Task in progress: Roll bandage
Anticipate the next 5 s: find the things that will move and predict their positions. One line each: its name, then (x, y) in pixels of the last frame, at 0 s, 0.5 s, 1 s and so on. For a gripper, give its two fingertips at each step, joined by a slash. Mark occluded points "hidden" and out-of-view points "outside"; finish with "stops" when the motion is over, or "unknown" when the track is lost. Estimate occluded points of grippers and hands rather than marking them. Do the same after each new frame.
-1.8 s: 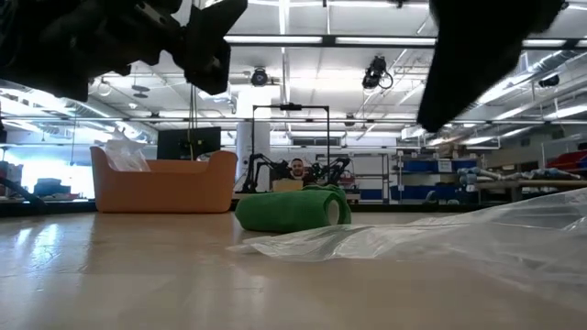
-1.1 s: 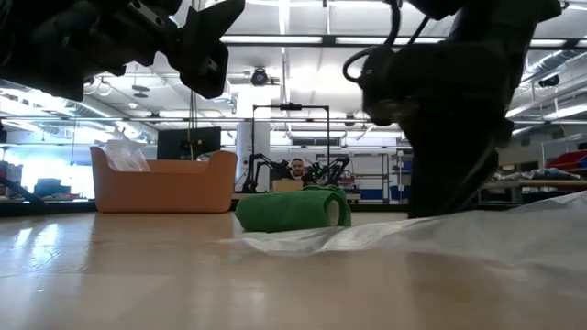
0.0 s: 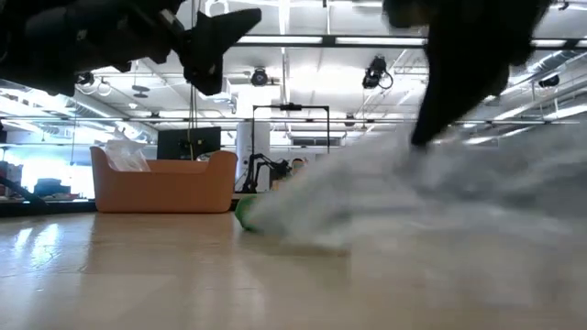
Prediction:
clear plastic zipper bag: (454, 207) (371, 4) (363, 4) hidden hidden hidden (408, 73) (406, 82) (392, 92) (398, 88) (404, 85)
robot's left gripper: (258, 11)/outside outside outside outside (271, 14)/(271, 14) outside outside outside stops
robot's right gripper: (418, 152)/(418, 152) outside outside outside outside outside outside outside outside outside outside

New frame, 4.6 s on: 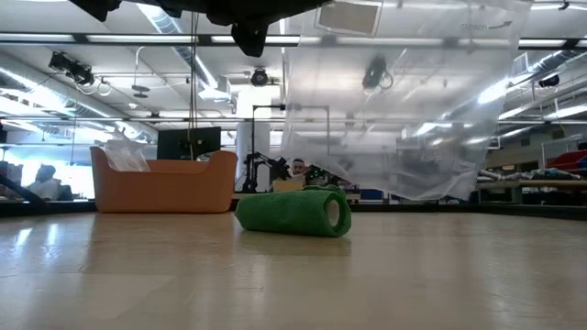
clear plastic zipper bag: (402, 85) (404, 86) (404, 89) (398, 93) (394, 97) (401, 92) (400, 87) (399, 82) (389, 79) (372, 75) (347, 67)
robot's left gripper: outside outside outside outside outside (331, 3)/(331, 3) outside outside outside outside outside
robot's right gripper: outside outside outside outside outside outside outside/(393, 2) outside (388, 37)/(387, 37) outside/(357, 8) (395, 4)/(392, 19)

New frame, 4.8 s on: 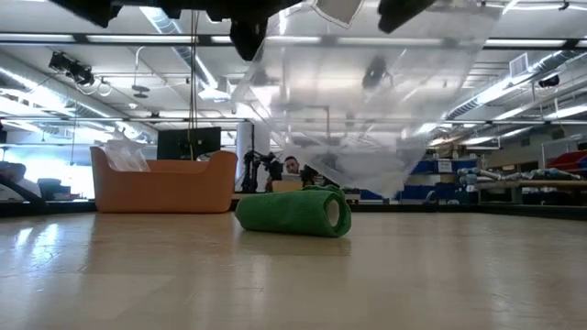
clear plastic zipper bag: (362, 73) (325, 57) (292, 48) (264, 45) (336, 51) (355, 64) (333, 35) (320, 38) (306, 40) (298, 42) (296, 43)
robot's right gripper: (388, 17)/(387, 31) (354, 9)/(354, 16) outside (294, 5)/(298, 23) outside outside outside outside outside outside outside

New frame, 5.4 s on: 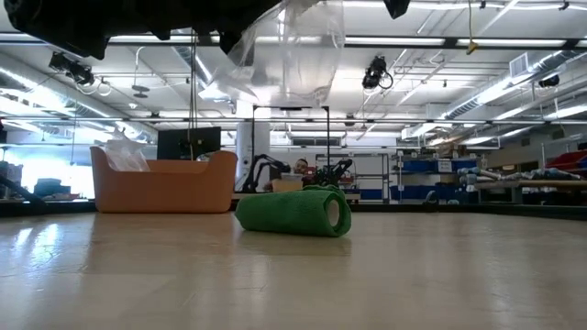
clear plastic zipper bag: (283, 39) (313, 55) (344, 71) (342, 86) (319, 102) (304, 116) (294, 129) (284, 142) stops
green bandage roll: (293, 212) (293, 212) (293, 212) (293, 212) (293, 212) (297, 175) (302, 115) (307, 54) (326, 56) (341, 68) (343, 67)
robot's left gripper: outside (306, 26)/(306, 26) (304, 59)/(304, 59) (304, 64)/(304, 64) (288, 40)/(288, 40) (258, 73)/(258, 73) (255, 77)/(255, 77) (252, 96)/(252, 96) (252, 95)/(252, 95) (253, 92)/(253, 92) (261, 78)/(261, 78)
robot's right gripper: outside (344, 3)/(344, 5) outside/(378, 1) outside (384, 57)/(395, 79) (314, 200)/(349, 196) (309, 221)/(326, 218) (324, 83)/(326, 84) (361, 54)/(362, 53) (362, 72)/(363, 72) (367, 69)/(368, 68)

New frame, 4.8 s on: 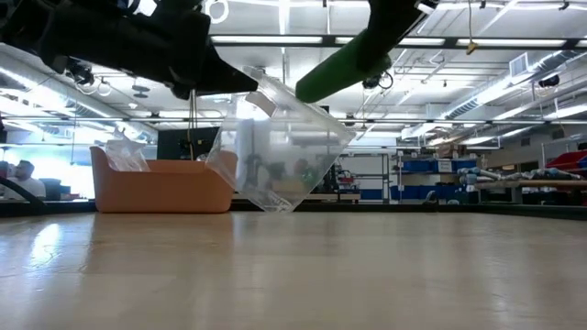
clear plastic zipper bag: (280, 140) (278, 137) (265, 126) (262, 121) (275, 116) (284, 93) (284, 68) (288, 59) (271, 41) (276, 30) (281, 18)
green bandage roll: (343, 70) (344, 65) (339, 68) (311, 70) (301, 82) (295, 67) (299, 50) (318, 86) (292, 65) (294, 39) (296, 14)
robot's left gripper: (256, 86)/(256, 86) (265, 83)/(265, 83) (273, 66)/(273, 66) (275, 65)/(275, 65) (281, 54)/(281, 54) (280, 28)/(280, 28) outside outside outside outside outside
robot's right gripper: (366, 69)/(367, 69) (367, 64)/(369, 64) (367, 71)/(368, 71) (338, 66)/(339, 66) (331, 80)/(332, 80) (322, 66)/(323, 66) (312, 45)/(315, 45) (344, 1)/(353, 9) outside outside outside

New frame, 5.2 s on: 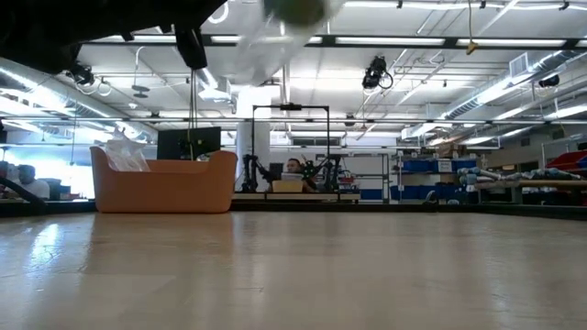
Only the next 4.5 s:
clear plastic zipper bag: (283, 14) (307, 34) (321, 54) (322, 76) (323, 98) (317, 107) (311, 108) (315, 106) (320, 104) (323, 104)
green bandage roll: (297, 4) (309, 40) (313, 74) (304, 104) (295, 135) (284, 149) (274, 151) (276, 151) (281, 150) (286, 150)
robot's left gripper: outside outside (250, 28)/(250, 28) (273, 48)/(273, 48) (283, 34)/(283, 34) (284, 31)/(284, 31) (284, 28)/(284, 28) (286, 22)/(286, 22) stops
robot's right gripper: outside outside outside outside (285, 9)/(290, 21) (284, 17)/(285, 20) (301, 28)/(302, 30) (338, 44)/(338, 45) (382, 54)/(382, 56) (412, 62)/(411, 63)

